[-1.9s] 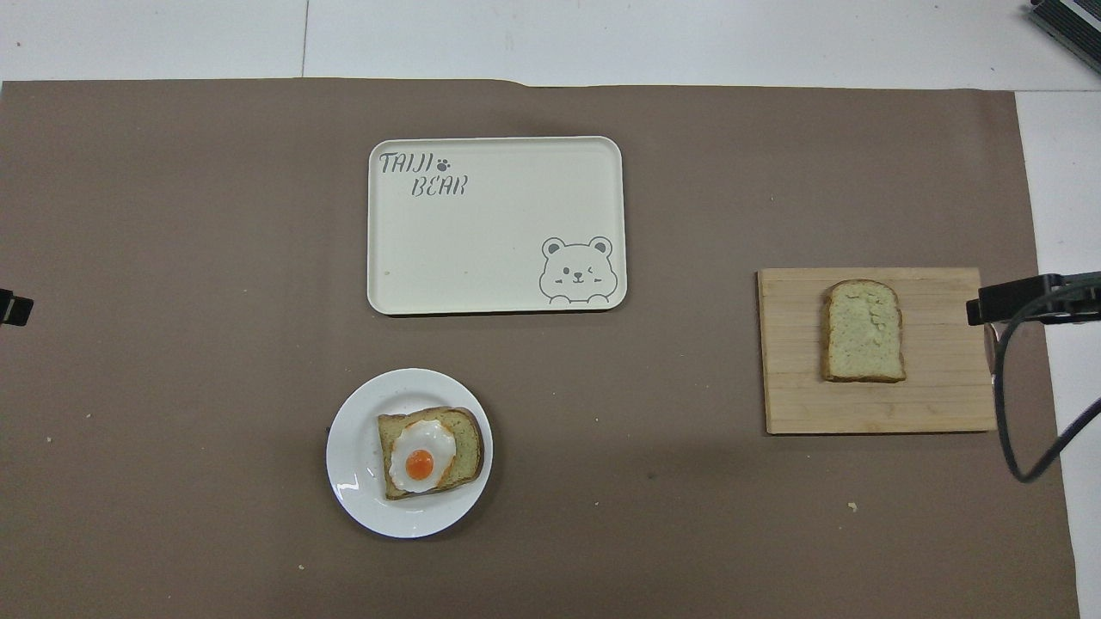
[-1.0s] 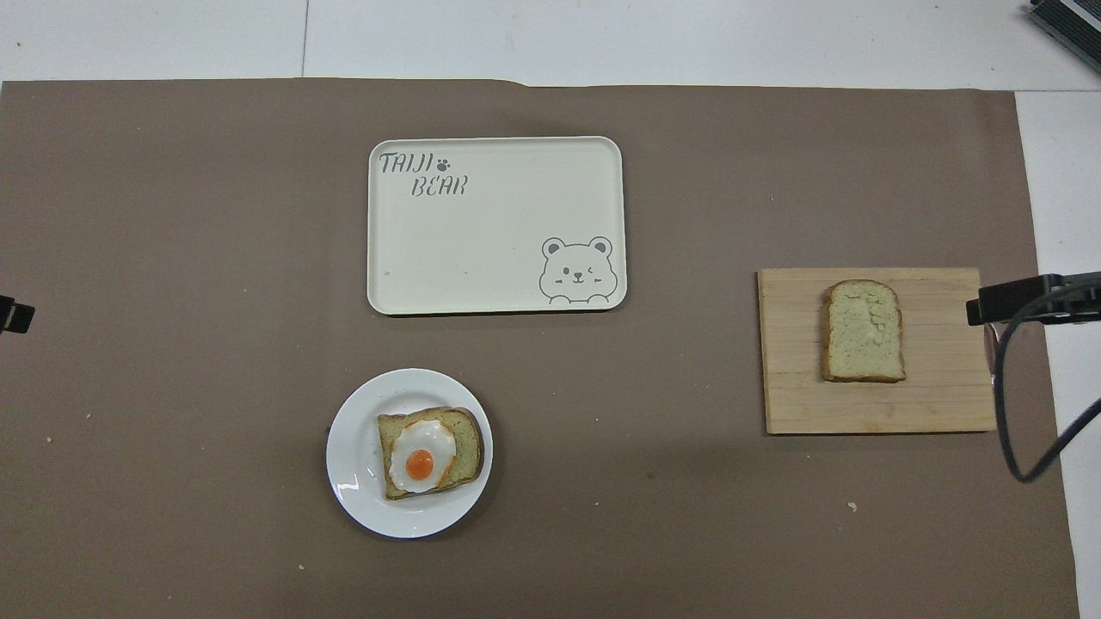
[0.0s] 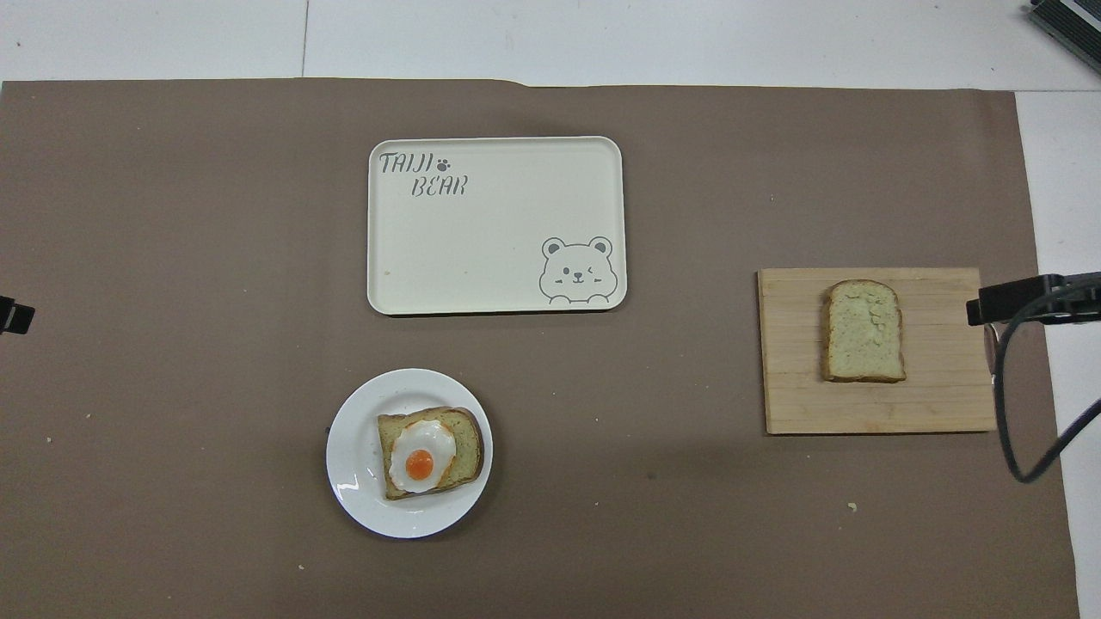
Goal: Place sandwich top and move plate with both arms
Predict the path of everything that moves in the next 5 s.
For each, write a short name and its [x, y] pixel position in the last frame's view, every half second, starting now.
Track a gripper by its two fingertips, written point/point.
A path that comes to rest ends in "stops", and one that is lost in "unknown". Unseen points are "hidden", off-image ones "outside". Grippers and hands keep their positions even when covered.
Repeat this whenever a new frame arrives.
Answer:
robot's right gripper: [1072, 312]/[975, 313] [1072, 312]/[975, 313] [1072, 312]/[975, 313] [1072, 312]/[975, 313] [1072, 312]/[975, 313] [1072, 312]/[975, 313] [1076, 312]/[979, 313] [1081, 308]/[983, 308] [1079, 310]/[981, 311] [1055, 294]/[967, 308] [1005, 275]/[938, 293]

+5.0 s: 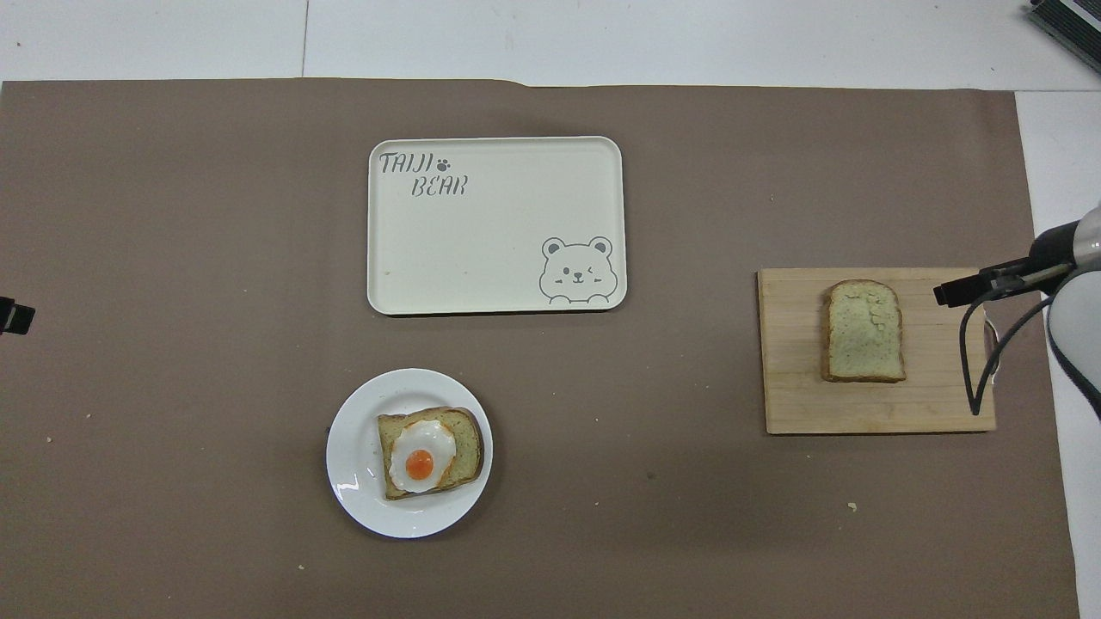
plain bread slice: [864, 332] [864, 332] [864, 332] [861, 330] [858, 325] [860, 319] [874, 320] [872, 334] [823, 355] [745, 371] [655, 365]
robot's right gripper: [1005, 275]/[938, 294] [946, 281]/[890, 291] [919, 305]/[869, 313] [897, 320]/[878, 322] [887, 319]/[879, 319] [894, 303]/[889, 304] [910, 306]/[905, 306] [914, 315]/[909, 315] [868, 335]/[863, 336] [782, 354]/[777, 354] [691, 351]/[685, 351]

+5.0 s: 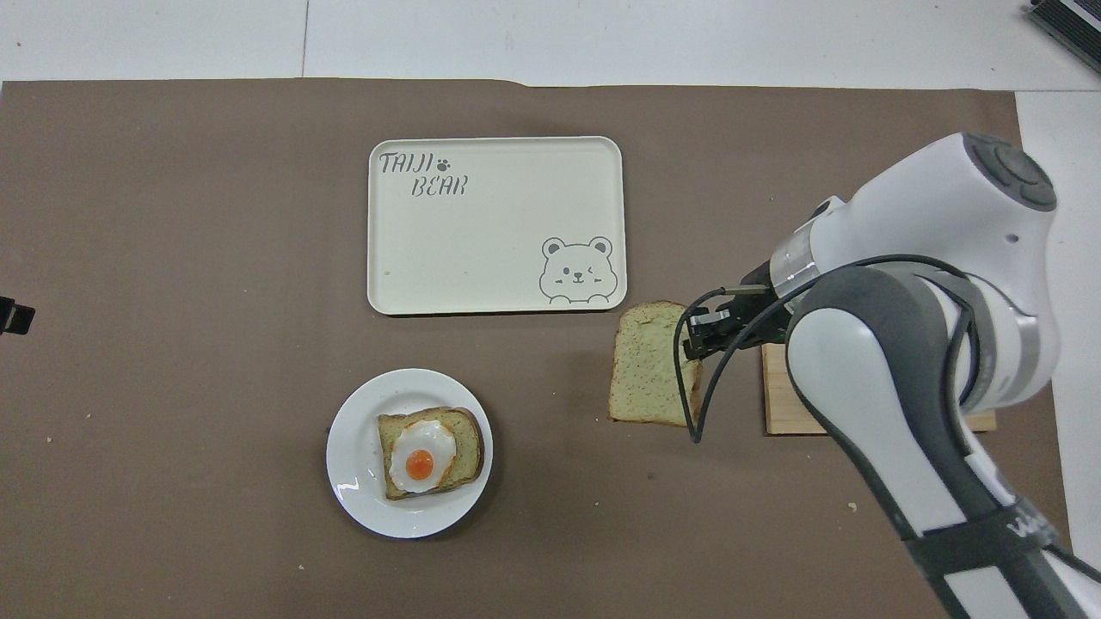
plain bread slice: [655, 365] [575, 381] [475, 402] [422, 428] [408, 441] stops
robot's left gripper: [18, 319]/outside [18, 319]/outside [18, 319]/outside [18, 319]/outside [18, 319]/outside [18, 319]/outside [27, 326]/outside [184, 377]/[116, 363] [297, 410]/[252, 404] [338, 443]/[307, 432] [354, 446]/[335, 437]
robot's right gripper: [693, 351]/[687, 351] [615, 367]/[609, 367] [500, 388]/[494, 388] [441, 427]/[435, 427] [439, 432]/[434, 433] [485, 401]/[441, 411] [576, 316]/[511, 331] [680, 287]/[610, 295] [768, 281]/[696, 282] [905, 272]/[822, 264] [1032, 282]/[940, 268]

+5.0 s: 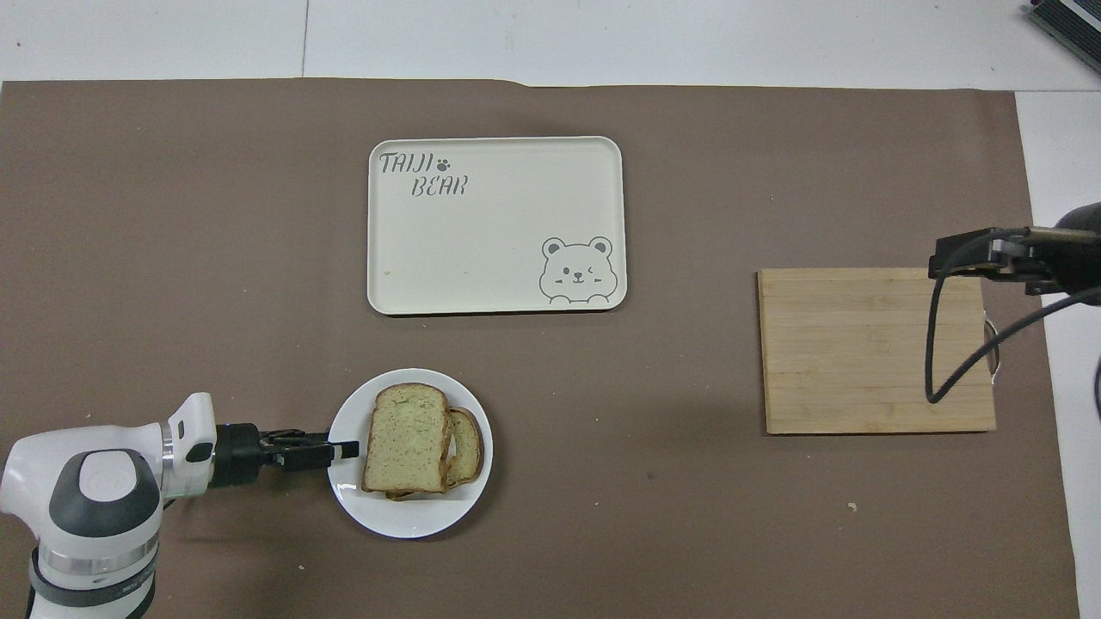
plain bread slice: [406, 440] [407, 438] [401, 425] [440, 308] [490, 212] [500, 177] [500, 199] [493, 204] stops
round white plate: [409, 452] [409, 451] [407, 437] [445, 320] [494, 223] [502, 187] [503, 209] [498, 215] stops
toast with fried egg: [428, 452] [429, 451] [427, 437] [466, 318] [512, 220] [520, 185] [519, 207] stops
robot's left gripper: [354, 446]/[335, 437] [340, 442]/[339, 442] [332, 430]/[332, 430] [362, 322]/[361, 322] [430, 233]/[429, 234] [435, 194]/[434, 195] [437, 222]/[436, 222] [423, 211]/[411, 220] [382, 189]/[348, 200] [334, 175]/[290, 176] [245, 176]/[179, 157]
robot's right gripper: [1031, 283]/[939, 268] [1097, 294]/[995, 282] outside/[1000, 289] outside/[1001, 290] stops

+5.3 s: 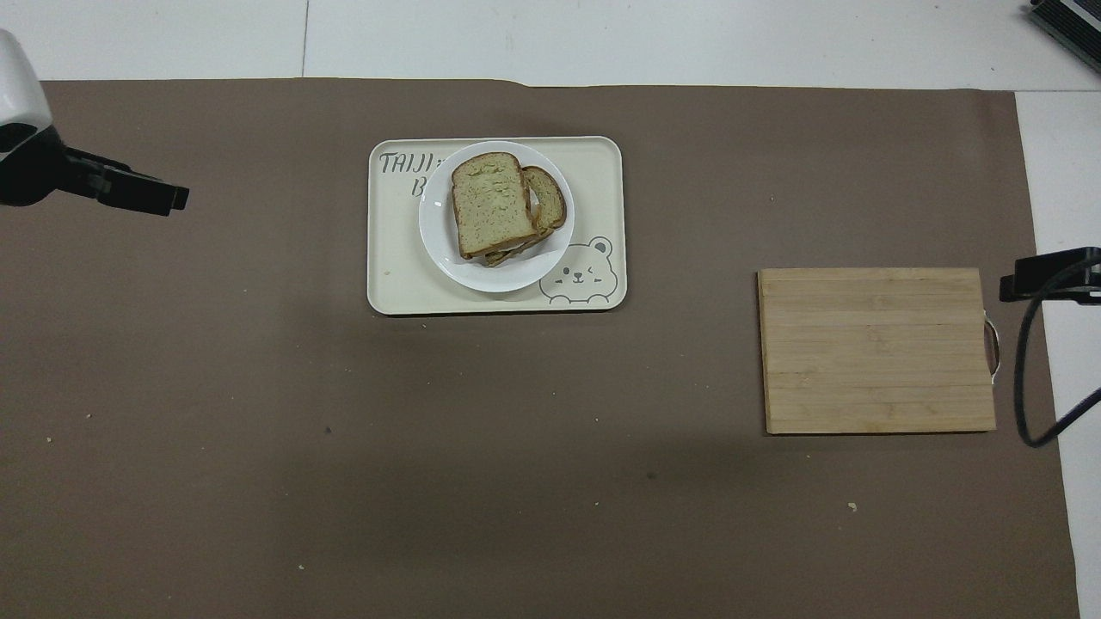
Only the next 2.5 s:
robot's left gripper: [177, 198]/[97, 169] [48, 325]/outside [41, 313]/outside [46, 313]/outside [53, 326]/outside [52, 321]/outside

